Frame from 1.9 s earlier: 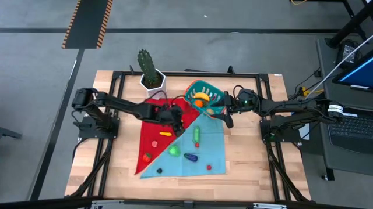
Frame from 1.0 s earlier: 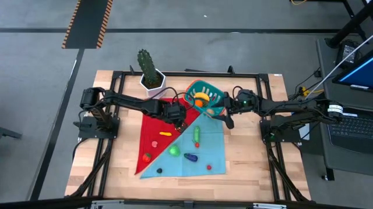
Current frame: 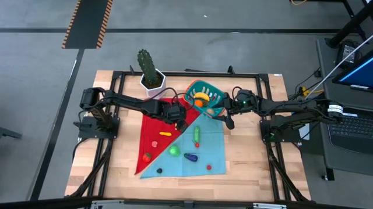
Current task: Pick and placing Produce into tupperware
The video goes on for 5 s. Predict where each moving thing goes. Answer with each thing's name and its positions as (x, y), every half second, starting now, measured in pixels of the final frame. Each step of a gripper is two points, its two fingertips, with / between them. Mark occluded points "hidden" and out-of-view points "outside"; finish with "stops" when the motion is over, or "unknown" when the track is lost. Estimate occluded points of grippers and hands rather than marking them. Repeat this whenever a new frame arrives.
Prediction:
yellow lemon: (180, 125) (180, 125) (180, 125) (180, 125) (180, 125) (180, 125) (180, 125) hidden (173, 122) (172, 123) (172, 120)
robot's left gripper: (176, 118)/(183, 124) (176, 120)/(183, 126) (176, 122)/(183, 127) (177, 123)/(184, 128) (176, 123)/(182, 128) (176, 123)/(181, 127) (179, 122)/(183, 127) (176, 117)/(180, 123) (171, 123)/(174, 128) (172, 123)/(173, 130) (173, 116)/(173, 122)

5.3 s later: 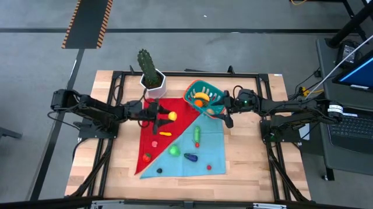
yellow lemon: (173, 116) (183, 109) (188, 103) (191, 99) (193, 96) (193, 95) (195, 98) stops
robot's left gripper: (174, 113)/(174, 119) (184, 107)/(185, 113) (189, 100)/(190, 107) (193, 93)/(193, 100) (195, 92)/(195, 99) (192, 91)/(191, 98) (194, 88)/(193, 96) (193, 90)/(189, 98) (180, 97)/(178, 106) (164, 100)/(164, 109) (159, 106)/(159, 115)
robot's right gripper: (211, 115)/(211, 105) (210, 109)/(212, 99) (214, 102)/(217, 93) (215, 102)/(218, 93) (215, 101)/(218, 92) (215, 97)/(218, 88) (216, 93)/(220, 84) (214, 97)/(217, 87) (210, 97)/(214, 88) (207, 110)/(209, 100) (207, 118)/(211, 108)

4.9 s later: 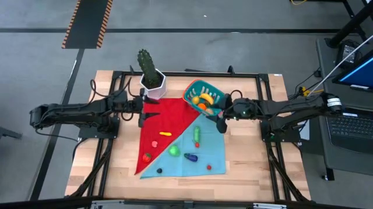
robot's left gripper: (160, 104)/(160, 113) (157, 110)/(157, 119) (157, 116)/(155, 125) (156, 118)/(154, 127) stops
robot's right gripper: (206, 117)/(209, 108) (199, 126)/(204, 118) (188, 129)/(195, 125) (189, 132)/(197, 129) (192, 134)/(200, 131) (192, 136)/(200, 134) stops

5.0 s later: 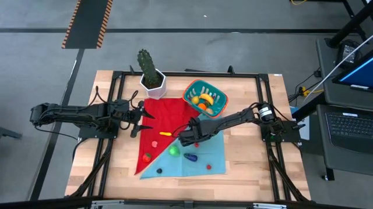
green cucumber: hidden hidden hidden hidden (210, 118) (213, 114) (213, 104) (213, 98) hidden hidden hidden
robot's right gripper: (195, 136)/(198, 135) (196, 131)/(200, 130) (196, 124)/(200, 122) (207, 121)/(210, 119) (209, 123)/(211, 120) (212, 120)/(213, 117) (214, 106)/(216, 103) (212, 102)/(215, 99) stops

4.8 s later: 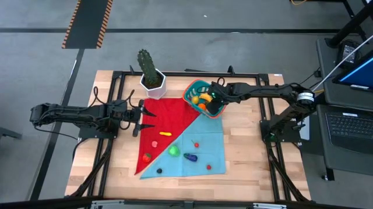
robot's left gripper: (156, 117)/(155, 126) (156, 117)/(155, 126) (157, 117)/(155, 126) (156, 114)/(155, 123) (155, 117)/(154, 126) (155, 117)/(154, 126) (156, 120)/(154, 129) (162, 118)/(162, 127) (166, 121)/(166, 129) (166, 123)/(166, 131) (165, 126)/(165, 134)
robot's right gripper: (214, 102)/(218, 99) (214, 102)/(217, 99) (213, 95)/(216, 91) (201, 106)/(203, 101) (199, 119)/(200, 114) (198, 126)/(198, 120) (196, 129)/(196, 123) (196, 122)/(196, 117) stops

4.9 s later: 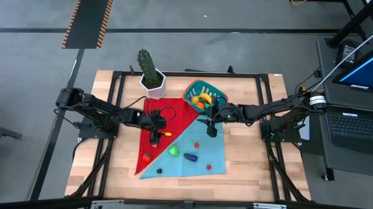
small yellow corn: (166, 134) (166, 134) (166, 134) (166, 133) (166, 133) (166, 132) (165, 130) (160, 124) (157, 122) (158, 123) (162, 116)
robot's left gripper: (165, 126)/(165, 134) (165, 129)/(164, 137) (164, 131)/(164, 137) (164, 132)/(164, 136) (164, 134)/(164, 135) (164, 133)/(164, 133) (165, 132)/(165, 132) (158, 123)/(158, 123) (156, 123)/(156, 123) (157, 124)/(157, 124) (161, 117)/(161, 117)
robot's right gripper: (198, 120)/(198, 115) (198, 120)/(199, 115) (198, 120)/(199, 115) (198, 120)/(199, 115) (198, 120)/(199, 115) (198, 120)/(199, 115) (198, 120)/(199, 115) (198, 120)/(199, 115) (198, 120)/(199, 115) (200, 120)/(201, 115) (215, 109)/(216, 105)

